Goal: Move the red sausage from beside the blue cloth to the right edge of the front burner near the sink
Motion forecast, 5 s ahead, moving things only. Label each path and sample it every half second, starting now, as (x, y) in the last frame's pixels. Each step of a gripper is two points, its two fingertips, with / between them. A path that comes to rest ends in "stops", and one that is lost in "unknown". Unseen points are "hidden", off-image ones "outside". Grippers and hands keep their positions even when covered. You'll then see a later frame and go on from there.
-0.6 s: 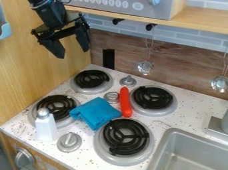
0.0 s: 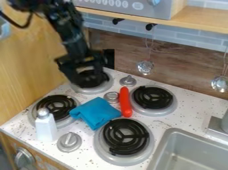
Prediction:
red sausage: (125, 102) (125, 102) (125, 102) (125, 102) (125, 102) (125, 102) (126, 102) (126, 102) (127, 102) (131, 102) (144, 115)
black robot gripper: (79, 86)/(100, 81) (83, 94)/(105, 91) (87, 102)/(110, 102) (91, 107)/(114, 108) (101, 109)/(124, 110) (108, 110)/(129, 111) (114, 113)/(134, 114) (118, 112)/(134, 113) (121, 112)/(135, 113) (123, 111)/(138, 112) (134, 124)/(151, 127)

